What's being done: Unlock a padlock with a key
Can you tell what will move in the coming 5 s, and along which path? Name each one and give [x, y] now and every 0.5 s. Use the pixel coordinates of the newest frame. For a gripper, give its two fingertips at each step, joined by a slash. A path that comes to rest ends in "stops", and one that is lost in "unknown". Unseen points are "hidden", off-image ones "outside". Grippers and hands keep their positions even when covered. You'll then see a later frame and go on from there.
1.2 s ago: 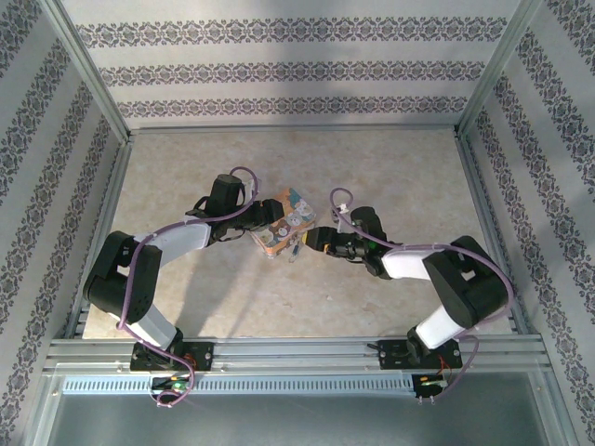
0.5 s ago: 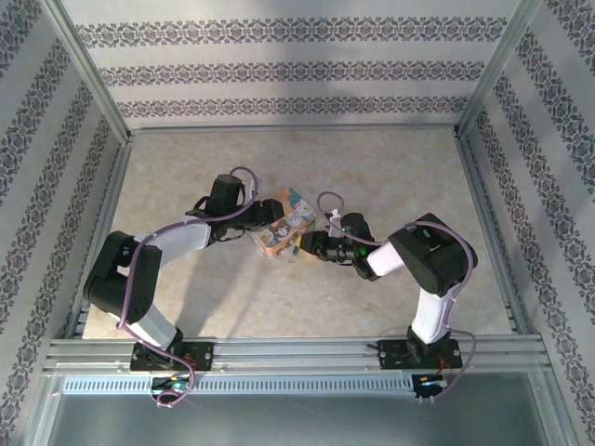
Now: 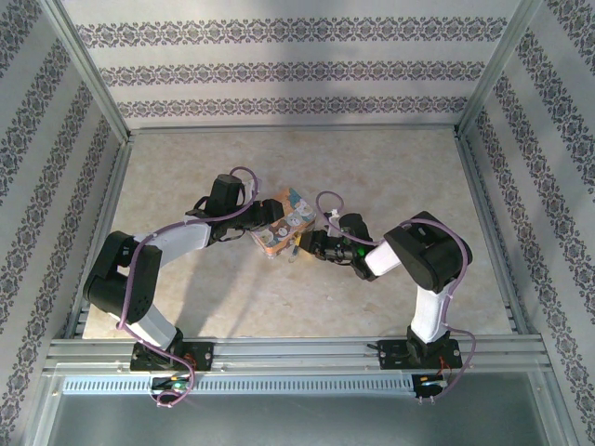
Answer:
small blue padlock with keys: [295, 250] [293, 250] [294, 249] [295, 244] [303, 238] [321, 233] [341, 252] [344, 284] [335, 295] [329, 294] [324, 294]
robot's left gripper: [276, 217]/[287, 212] [276, 217]/[287, 212] [276, 217]/[287, 212] [276, 216]/[287, 211] [276, 216]/[288, 210] [260, 206]/[277, 202] [208, 208]/[234, 205] [189, 210]/[218, 206] [184, 211]/[215, 206] [183, 212]/[214, 207] [175, 212]/[208, 206]
robot's right gripper: [295, 241]/[299, 243] [293, 241]/[295, 242] [296, 240]/[296, 240] [299, 236]/[299, 236] [309, 232]/[309, 232] [325, 220]/[325, 221] [343, 244]/[344, 244] [344, 279]/[344, 279] [329, 288]/[330, 288] [318, 286]/[324, 286] [327, 255]/[340, 253]

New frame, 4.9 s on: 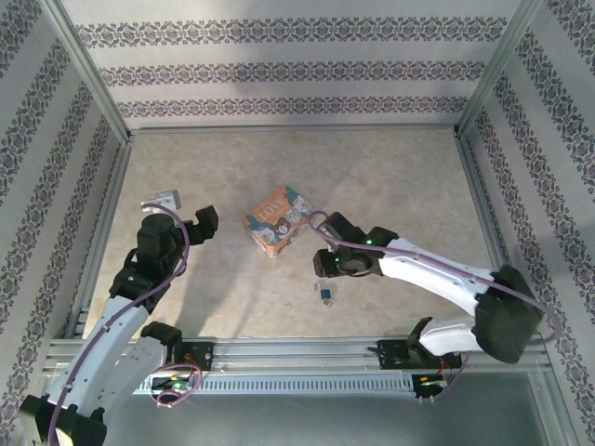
robot's left gripper: [177, 212]/[210, 206] [166, 221]/[200, 213] [153, 224]/[188, 213] [150, 226]/[185, 215] [152, 223]/[188, 213] [157, 220]/[193, 211] [161, 215]/[196, 210] [173, 210]/[207, 209] [175, 211]/[208, 210] [170, 199]/[202, 197] [172, 203]/[204, 201]
robot's right gripper: [319, 266]/[331, 265] [369, 222]/[393, 223] [402, 211]/[436, 219] [406, 219]/[438, 230] [400, 210]/[433, 218] [388, 208]/[421, 209] [388, 196]/[420, 197] stops

